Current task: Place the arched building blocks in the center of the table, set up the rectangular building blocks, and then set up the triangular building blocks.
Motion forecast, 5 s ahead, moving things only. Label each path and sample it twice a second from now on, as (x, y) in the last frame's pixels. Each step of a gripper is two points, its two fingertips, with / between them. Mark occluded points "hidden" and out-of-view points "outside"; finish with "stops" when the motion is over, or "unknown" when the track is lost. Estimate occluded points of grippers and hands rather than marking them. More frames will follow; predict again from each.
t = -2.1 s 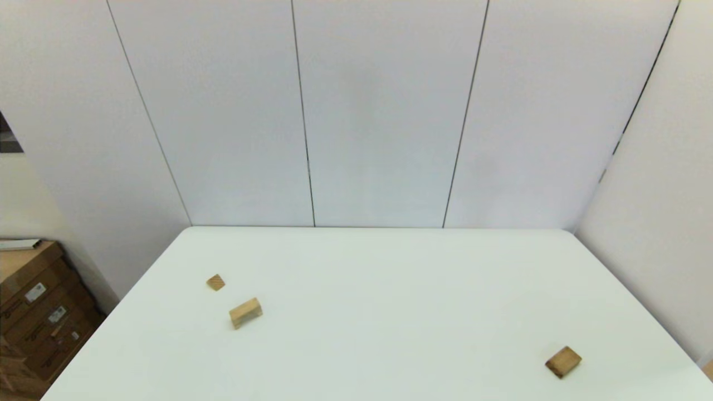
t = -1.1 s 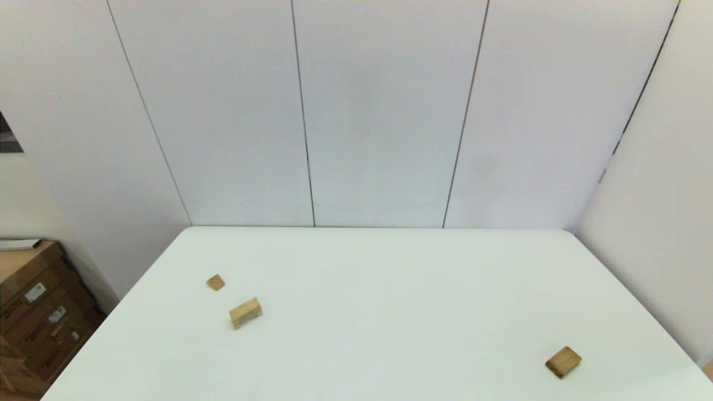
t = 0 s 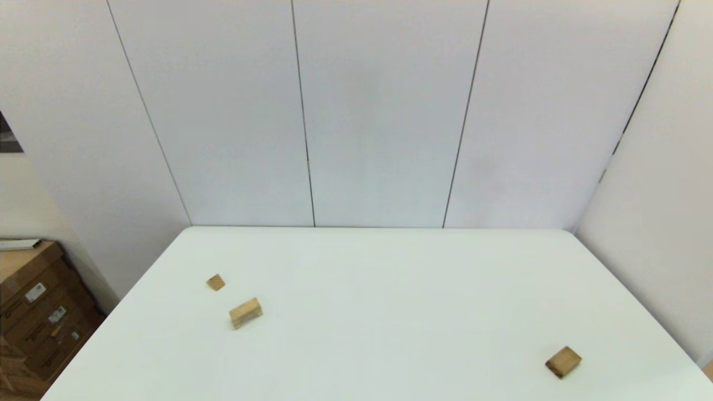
light wooden arch block: (246, 313) (246, 313) (246, 313) (246, 313) (246, 313) (246, 313) (246, 313) (246, 313) (246, 313) (261, 309) (285, 303)
robot's left gripper: outside outside/(37, 340) (63, 285)/(135, 281) (129, 269)/(185, 278) (184, 271)/(222, 290) (211, 293)/(238, 318) (234, 296)/(258, 323) (242, 304)/(265, 332) (238, 305)/(259, 330) (243, 312)/(248, 318) (257, 298)/(262, 305)

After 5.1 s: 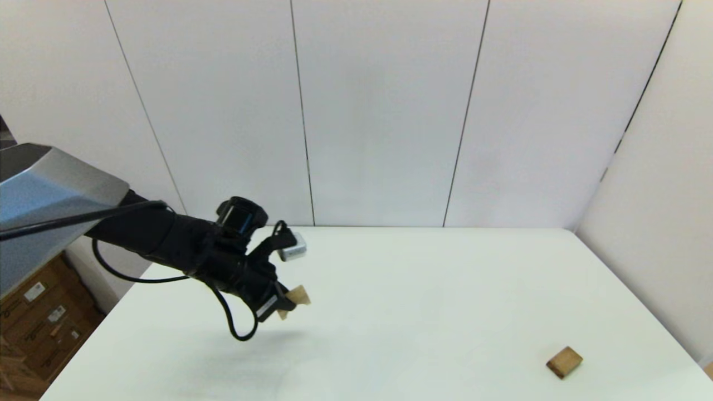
light wooden arch block: (292, 302) (346, 335) (378, 360) (380, 372) (380, 382) stops
robot's left gripper: (283, 296)/(288, 304) (362, 338)/(365, 352) (374, 346)/(377, 360) (373, 369)/(375, 383) (378, 372)/(379, 386) (374, 373)/(376, 391) (375, 355)/(379, 398) (359, 279)/(368, 328) (253, 168)/(284, 228) outside/(31, 292) outside

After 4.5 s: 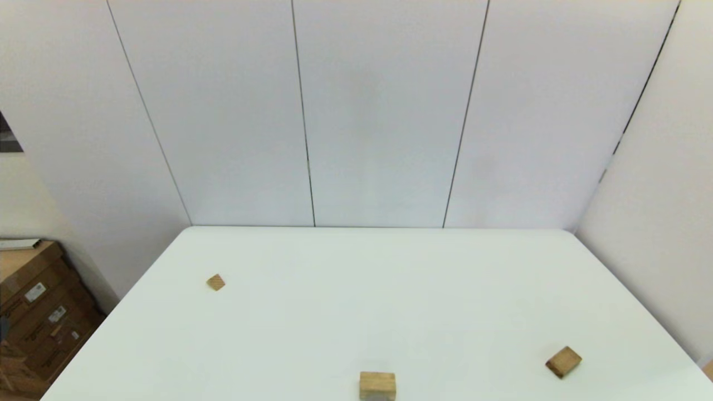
robot's left gripper: outside/(19, 303) outside outside outside stops
robot's right gripper: outside outside outside outside (691, 392)/outside (575, 342)/(643, 351) (535, 345)/(602, 369) (531, 340)/(595, 377) (546, 346)/(605, 389) (545, 345)/(601, 388) (549, 350)/(606, 392)

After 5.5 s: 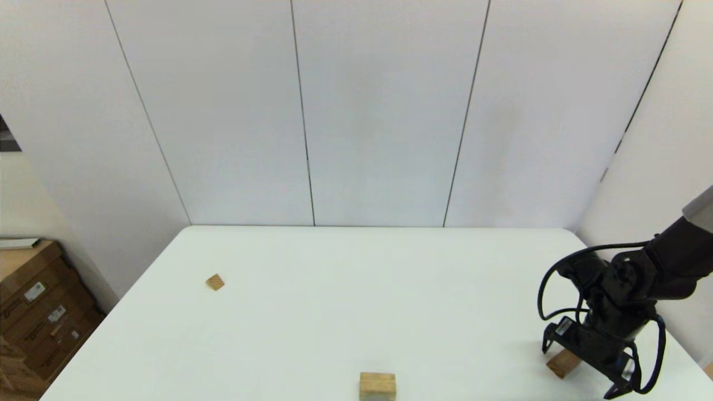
brown rectangular wooden block: (564, 362) (566, 364) (569, 365) (576, 371) (575, 368) (532, 348) (489, 329) (449, 330) (419, 361) (391, 380) (380, 386)
robot's right gripper: (548, 352)/(605, 393) (547, 352)/(604, 393) (558, 361)/(590, 384) (567, 368)/(580, 377) (566, 365)/(578, 374) (541, 331)/(555, 337) (502, 314)/(512, 312) (457, 337)/(462, 327) (430, 372)/(432, 358) (402, 385)/(402, 369) (388, 397)/(388, 382)

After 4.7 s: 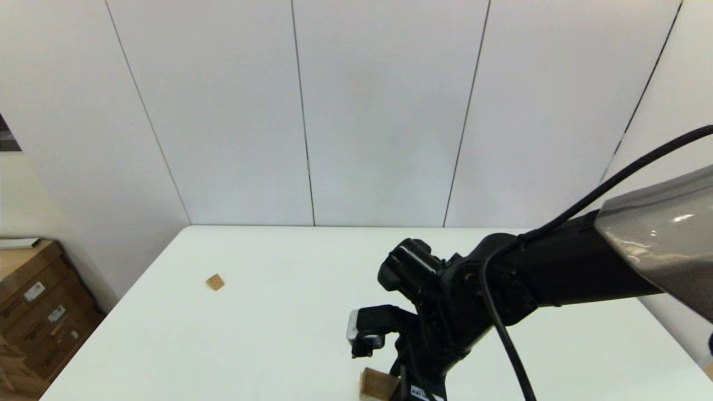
robot's right gripper: (394, 394)/(394, 378) (388, 396)/(389, 382) (390, 393)/(391, 379) (387, 387)/(388, 373) stops

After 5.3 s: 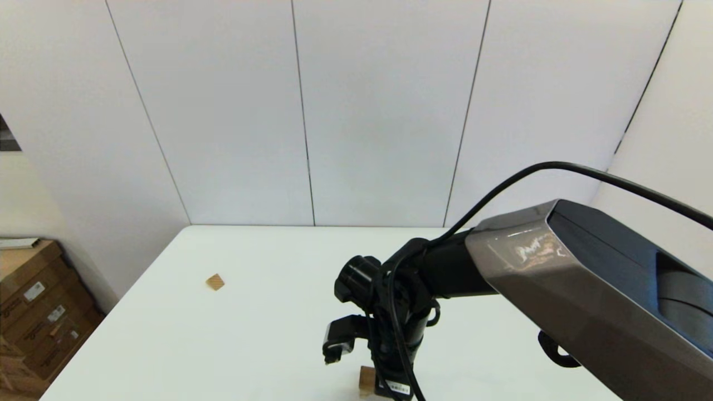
robot's left gripper: outside outside outside outside outside outside outside outside outside outside/(47, 398) (76, 301)/(146, 282)
robot's right gripper: (386, 385)/(387, 371) (383, 394)/(385, 359) (381, 390)/(385, 338) (422, 293)/(444, 236) outside outside outside outside stops

